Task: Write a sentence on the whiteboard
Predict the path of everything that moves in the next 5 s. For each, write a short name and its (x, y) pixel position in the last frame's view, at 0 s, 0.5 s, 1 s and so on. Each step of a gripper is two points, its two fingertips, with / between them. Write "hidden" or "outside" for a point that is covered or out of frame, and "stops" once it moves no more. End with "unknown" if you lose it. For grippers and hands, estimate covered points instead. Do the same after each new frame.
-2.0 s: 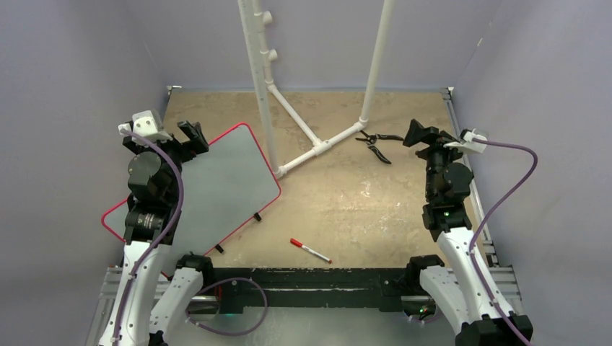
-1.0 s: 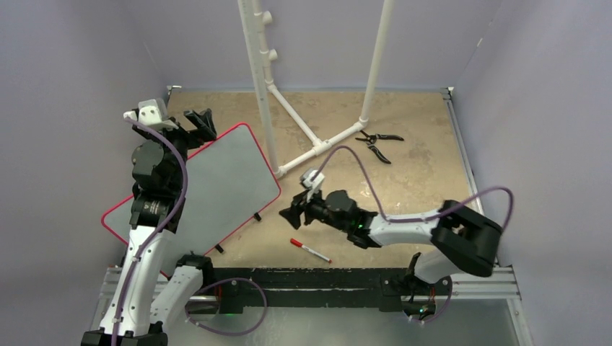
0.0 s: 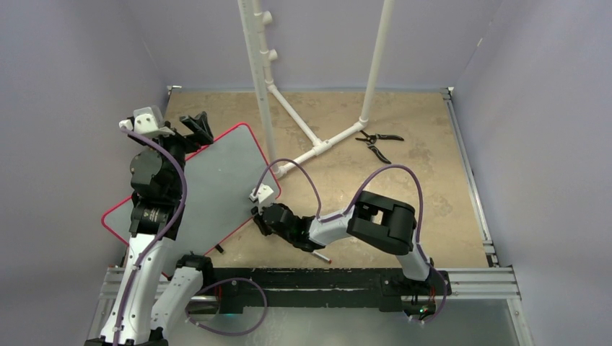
red-framed whiteboard: (196, 201) (208, 202) (217, 201) (242, 183) (252, 178) (255, 180) stops
robot's left gripper: (169, 120)/(203, 112) (166, 120)/(200, 112) (166, 120)/(200, 112) (165, 117)/(200, 109) (172, 117)/(207, 112) (187, 124)/(221, 125) (221, 126)/(251, 138) (261, 124)/(284, 144) (315, 209)/(321, 232) (308, 237)/(313, 258) (309, 244)/(313, 259)
robot's right gripper: (253, 218)/(257, 215) (261, 223)/(262, 222) (273, 226)/(275, 225) (289, 211)/(290, 211) (298, 204)/(299, 204) (307, 205)/(316, 202) (306, 206)/(327, 200) (317, 186)/(341, 180) (338, 172)/(360, 169) (341, 170)/(363, 166) (345, 169)/(367, 164)

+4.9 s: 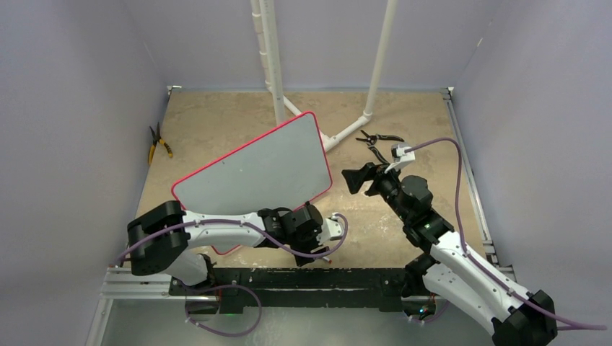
white marker: (313, 251) (311, 250) hidden hidden hidden (323, 236) (324, 239) (326, 240) (328, 241) hidden hidden
red marker cap: hidden (295, 257) hidden hidden hidden (307, 247) (307, 248) (309, 250) (311, 250) hidden hidden
robot's left gripper: (308, 240)/(313, 260) (313, 248)/(314, 251) (311, 237)/(319, 244) (299, 247)/(310, 257) (302, 257)/(303, 258) (304, 249)/(305, 250) (306, 250)/(307, 251) (307, 253)/(308, 254) (310, 253)/(311, 255) (309, 248)/(314, 262) (316, 254)/(317, 257)
robot's right gripper: (344, 170)/(366, 166) (346, 169)/(368, 165) (346, 172)/(369, 168) (345, 173)/(367, 170) (341, 177)/(363, 174) (328, 207)/(345, 200) (325, 230)/(332, 222) (326, 236)/(329, 231) (321, 248)/(323, 245) (321, 246)/(321, 245) (323, 243)/(323, 243)

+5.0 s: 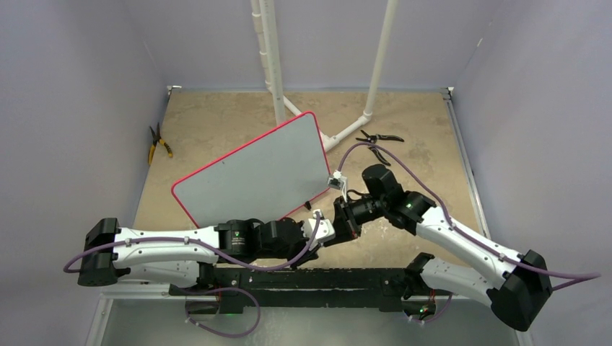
white marker: hidden hidden (345, 200) (350, 197) (353, 180) (355, 174) (358, 172) (362, 166) (323, 183) (277, 196) (238, 201)
robot's left gripper: (316, 253)/(318, 256) (328, 231)/(329, 234) (323, 225)/(324, 228) (310, 236)/(311, 239) (312, 229)/(314, 231) (310, 233)/(316, 237) (318, 217)/(332, 230) (306, 152)/(324, 165) (257, 110)/(278, 120) (252, 124)/(267, 133) (258, 133)/(263, 137)
robot's right gripper: (324, 242)/(324, 242) (334, 219)/(335, 218) (341, 203)/(341, 203) (346, 194)/(347, 193) (349, 176)/(350, 176) (348, 177)/(349, 176) (356, 167)/(357, 166) (360, 163)/(361, 163) (327, 175)/(328, 175) (273, 197)/(274, 196) (230, 199)/(230, 197)

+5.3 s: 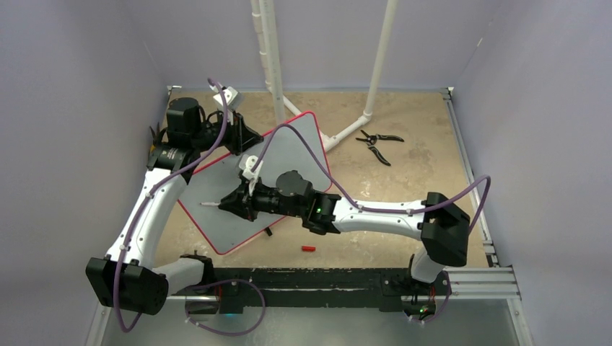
robot's right gripper: (219, 205)/(219, 203) (215, 209)/(216, 208) (212, 205)/(213, 204) (210, 199)/(211, 198) (208, 193)/(209, 192) (218, 201)/(219, 200) (217, 193)/(217, 192) (216, 188)/(217, 187) (220, 193)/(221, 191) (222, 197)/(223, 196) (224, 198)/(225, 197)

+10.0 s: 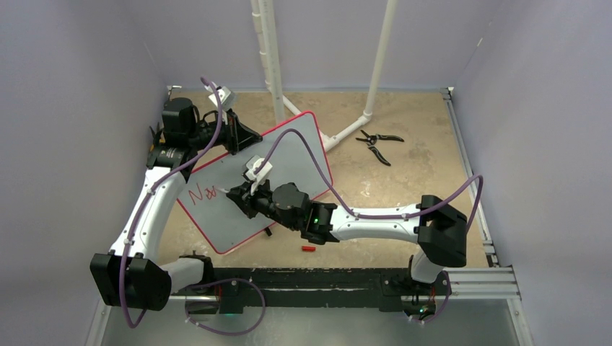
white marker: (233, 194) (235, 195) (236, 196) (234, 191) (241, 189) (245, 187) (247, 185) (247, 186) (248, 188) (251, 187) (254, 182)
robot's right gripper: (228, 190)/(229, 189) (230, 192)/(231, 191) (233, 194)/(234, 193) (230, 186)/(231, 185) (242, 185)/(243, 184) (245, 182)/(246, 181) (243, 182)/(244, 181) (243, 183)/(244, 183) (244, 186)/(245, 185) (249, 185)/(250, 185) (250, 178)/(251, 177)

